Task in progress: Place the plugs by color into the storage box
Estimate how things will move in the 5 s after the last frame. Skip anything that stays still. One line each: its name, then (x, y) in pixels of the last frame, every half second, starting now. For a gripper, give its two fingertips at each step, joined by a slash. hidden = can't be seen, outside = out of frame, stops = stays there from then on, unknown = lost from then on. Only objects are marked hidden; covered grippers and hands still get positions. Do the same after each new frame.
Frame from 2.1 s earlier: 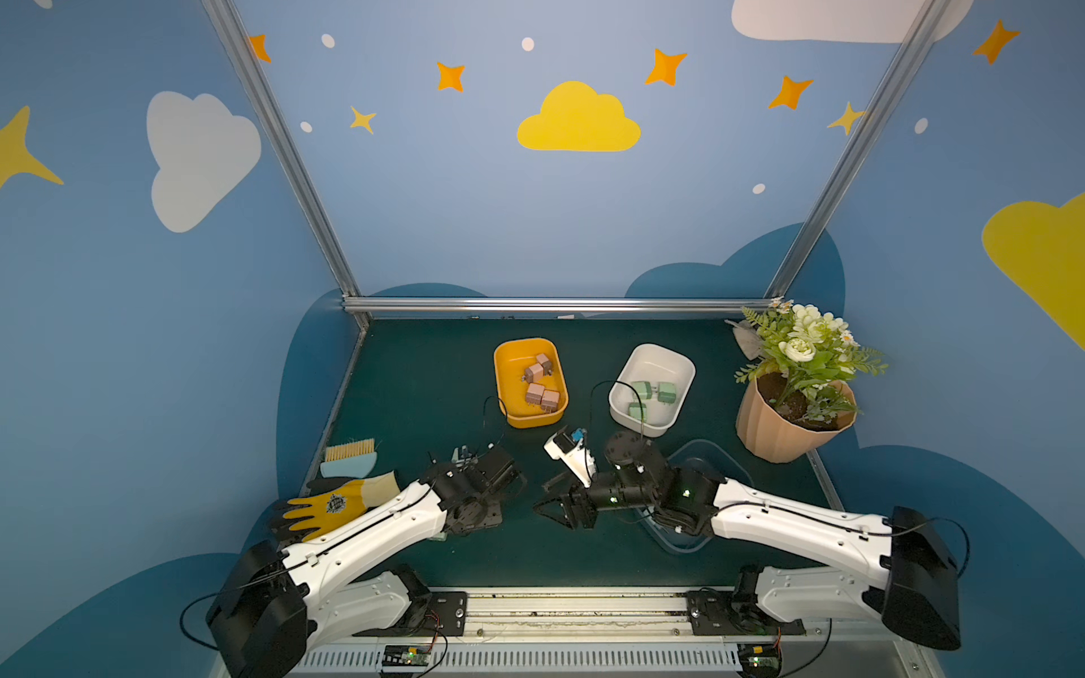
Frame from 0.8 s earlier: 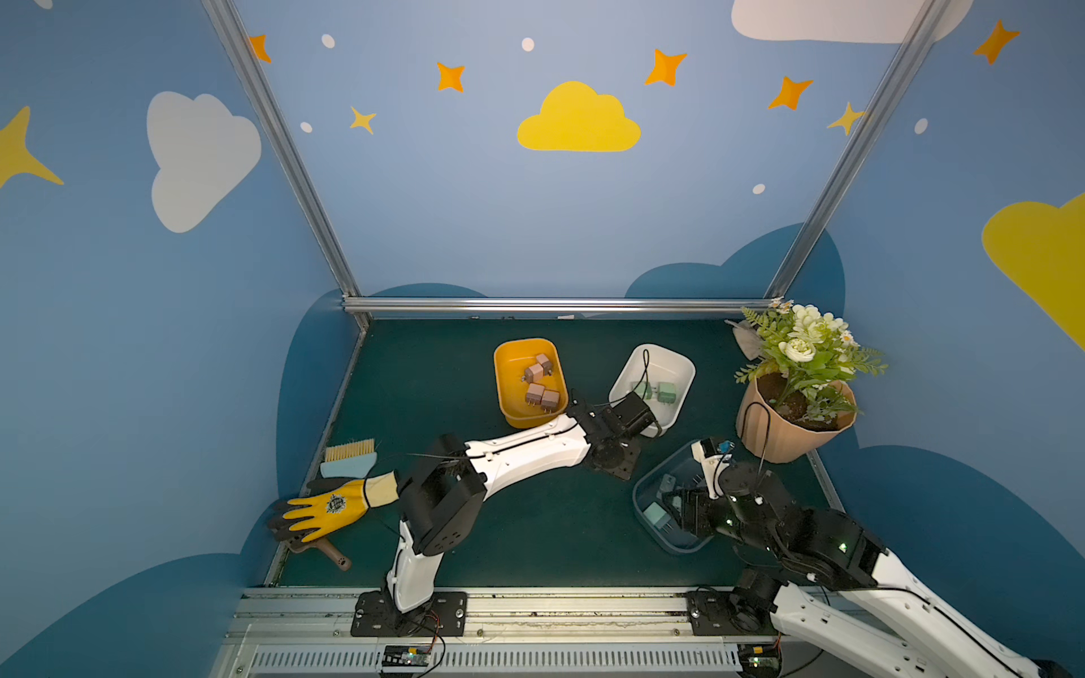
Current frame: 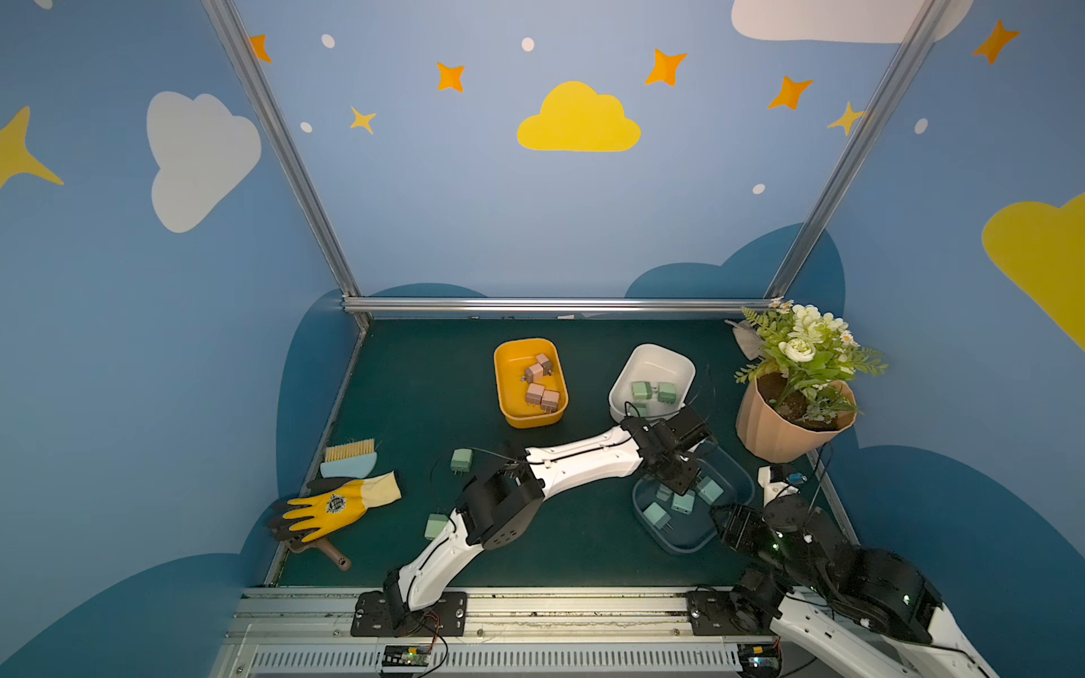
green plug: (461, 459) (461, 459) (461, 459) hidden hidden hidden (461, 459) (461, 459) (461, 459) hidden (481, 470)
left gripper: (695, 468)/(683, 483) (712, 466)/(699, 483) (696, 446)/(682, 464) (665, 431)/(650, 450) (560, 454)/(555, 475) (471, 479)/(473, 500) (459, 496)/(459, 520) (464, 500)/(463, 525) (464, 500)/(461, 527) (467, 500)/(463, 527) (477, 499)/(474, 524)
right gripper: (714, 527)/(715, 508) (715, 532)/(715, 515) (697, 524)/(697, 505) (673, 512)/(674, 492) (601, 471)/(599, 453) (531, 440)/(526, 426) (486, 453)/(478, 441) (464, 464)/(454, 451) (464, 473)/(453, 463) (471, 480)/(461, 469) (481, 482)/(471, 471)

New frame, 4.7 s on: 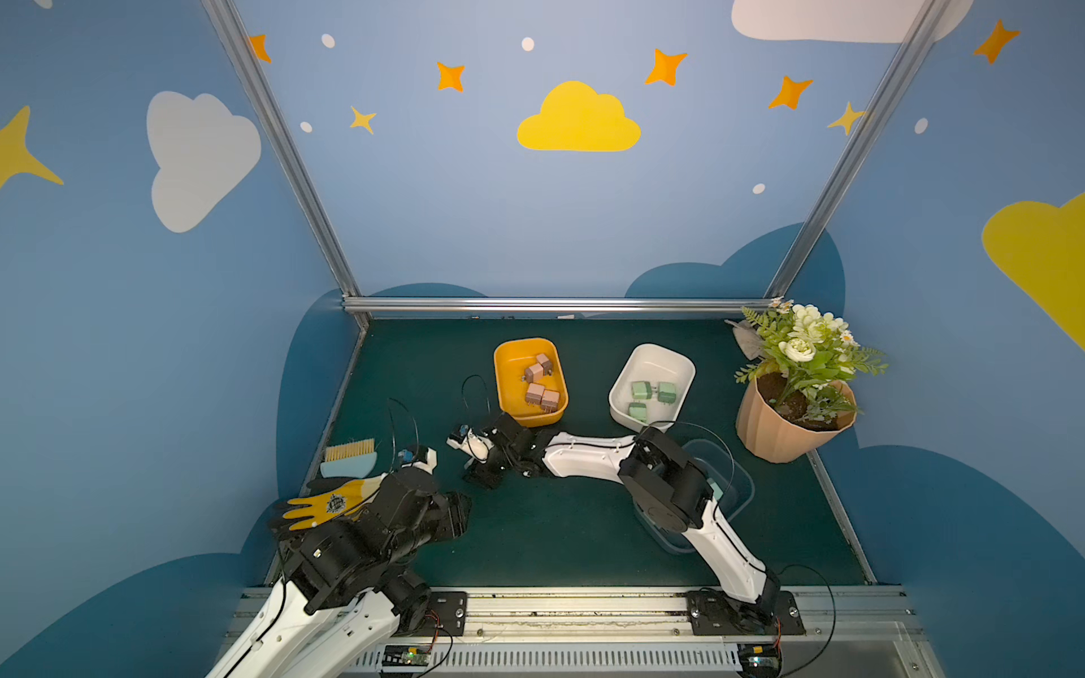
left gripper: (468, 500)/(464, 527) (482, 498)/(478, 522) (483, 497)/(478, 522) (481, 498)/(476, 524) (500, 485)/(495, 510) (575, 439)/(565, 461) (644, 419)/(627, 439) (653, 419)/(636, 437) (645, 420)/(629, 440) (609, 433)/(599, 454) (555, 460)/(549, 483)
right gripper: (475, 483)/(464, 471) (485, 482)/(475, 471) (487, 483)/(476, 473) (493, 483)/(483, 473) (515, 470)/(505, 458) (596, 434)/(590, 419) (648, 410)/(647, 393) (644, 410)/(643, 392) (630, 413)/(628, 393) (604, 424)/(601, 406) (579, 439)/(577, 423)

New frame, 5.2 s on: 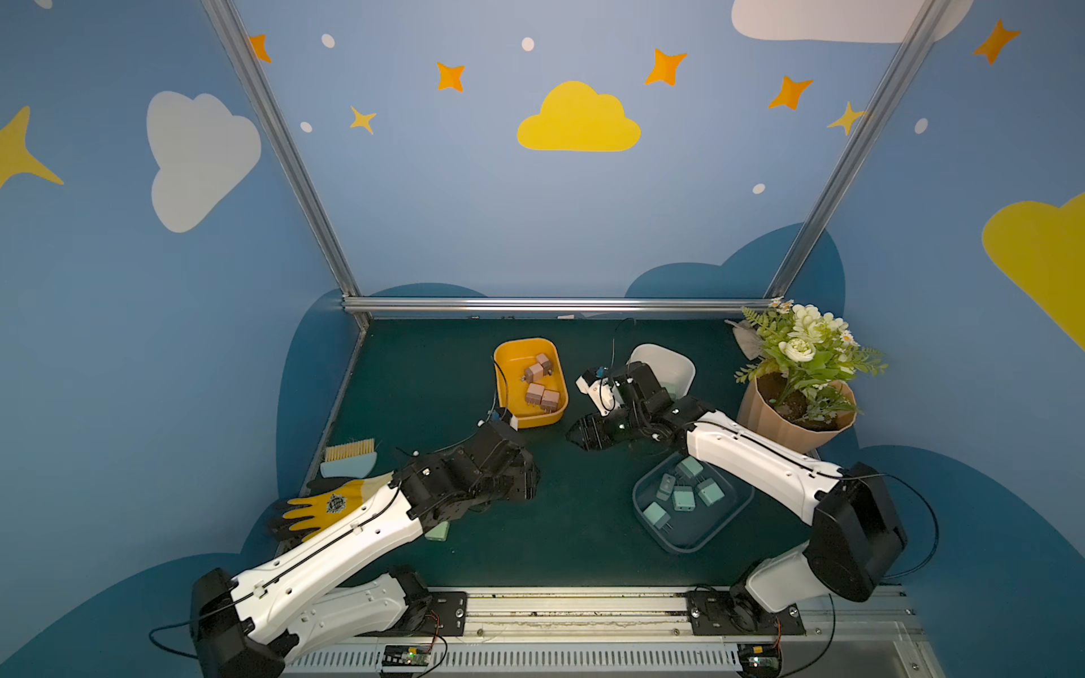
left gripper: (537, 470)/(532, 493) (500, 493)/(488, 519) (479, 506)/(458, 534) (459, 517)/(430, 547) (454, 517)/(426, 542) (453, 516)/(430, 535) (467, 500)/(446, 517) (536, 449)/(519, 464) (604, 398)/(592, 412) (639, 387)/(627, 401) (648, 384)/(636, 399)
right gripper: (571, 444)/(570, 429) (548, 468)/(546, 453) (539, 477)/(538, 461) (531, 485)/(531, 470) (534, 485)/(534, 470) (539, 480)/(537, 465) (550, 463)/(547, 449) (584, 443)/(581, 428) (619, 422)/(615, 407) (644, 415)/(643, 396) (648, 414)/(648, 394)

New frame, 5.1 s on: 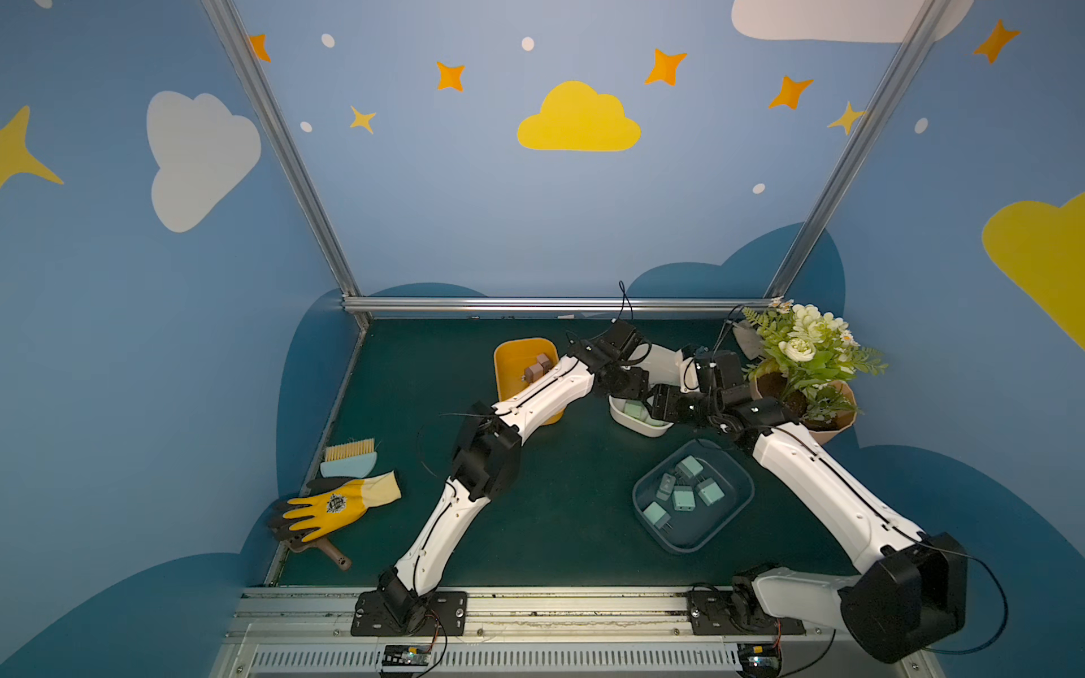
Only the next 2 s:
left gripper: (649, 383)/(637, 398) (544, 403)/(538, 422) (462, 425)/(462, 444) (463, 429)/(463, 450) (464, 420)/(464, 441)
right gripper: (649, 414)/(649, 393) (680, 428)/(680, 409) (701, 442)/(704, 421) stops

